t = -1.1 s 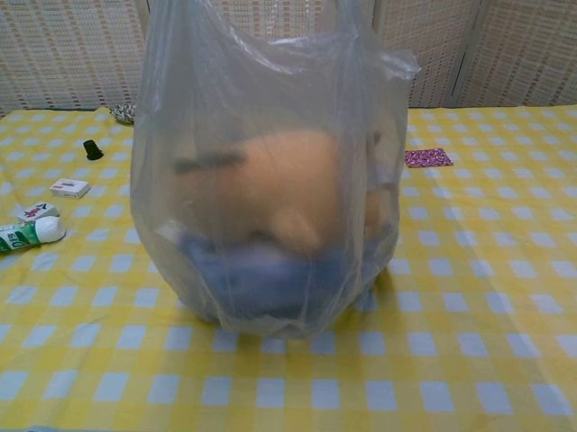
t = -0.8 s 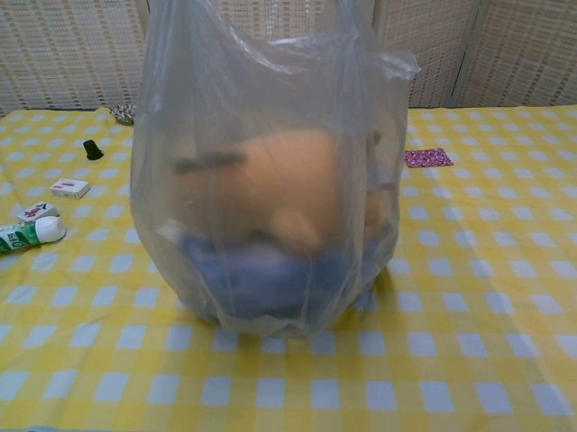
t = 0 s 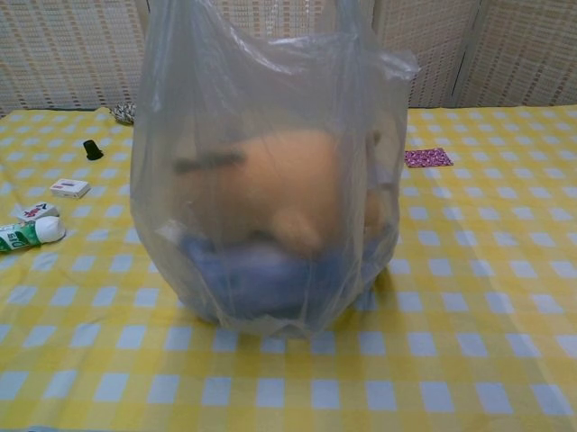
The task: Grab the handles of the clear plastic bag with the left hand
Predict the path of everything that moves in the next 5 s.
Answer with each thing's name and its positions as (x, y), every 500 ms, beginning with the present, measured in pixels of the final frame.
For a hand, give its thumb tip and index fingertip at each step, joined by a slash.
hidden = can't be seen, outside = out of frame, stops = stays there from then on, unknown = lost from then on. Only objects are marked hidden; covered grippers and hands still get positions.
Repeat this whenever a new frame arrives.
black five-fingered robot hand: outside (12, 0)/(86, 0) (54, 0)/(137, 0) (95, 0)/(179, 0) (122, 0)/(204, 0) (135, 0)/(221, 0) (171, 0)/(252, 0) (193, 0)/(274, 0) (207, 0)/(288, 0) (226, 0)/(307, 0) (251, 0)/(332, 0)

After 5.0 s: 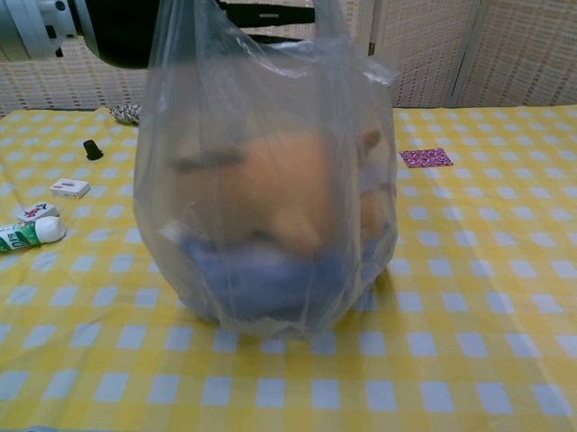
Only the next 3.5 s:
clear plastic bag with plush toy: (267, 171) (269, 172) (271, 173) (279, 175) (282, 175) (275, 174) (264, 170) (253, 149)
black five-fingered robot hand: (251, 0)/(332, 0) (272, 0)/(353, 0) (293, 0)/(374, 0) (320, 0)/(401, 0) (335, 0)/(408, 0) (308, 0)/(362, 0) (269, 0)/(316, 0) outside

